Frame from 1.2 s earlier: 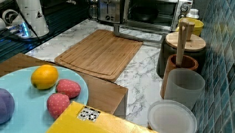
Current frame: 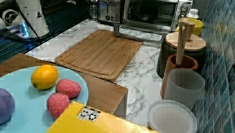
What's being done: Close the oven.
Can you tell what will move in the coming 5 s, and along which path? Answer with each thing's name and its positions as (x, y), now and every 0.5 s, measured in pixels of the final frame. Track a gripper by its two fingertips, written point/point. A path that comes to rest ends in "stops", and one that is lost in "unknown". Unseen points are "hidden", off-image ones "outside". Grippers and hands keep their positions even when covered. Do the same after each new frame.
toaster oven glass door: (142, 30) (142, 30) (142, 30) (142, 30) (142, 30) (142, 30) (143, 29) (143, 27) (143, 25) (144, 22) (145, 18)
robot gripper: outside outside (131, 30)/(135, 33) (130, 35)/(134, 36) (131, 35)/(134, 37) (132, 34)/(135, 36) (134, 33)/(136, 34) (134, 30)/(137, 31) (135, 28)/(137, 28) (138, 23)/(141, 24) (143, 16)/(146, 17)

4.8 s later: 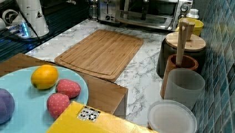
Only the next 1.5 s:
toaster oven glass door: (145, 19) (146, 16) (148, 13) (149, 12)
robot gripper: (142, 19)/(145, 20) (146, 12)/(149, 12) (148, 7)/(151, 7) outside

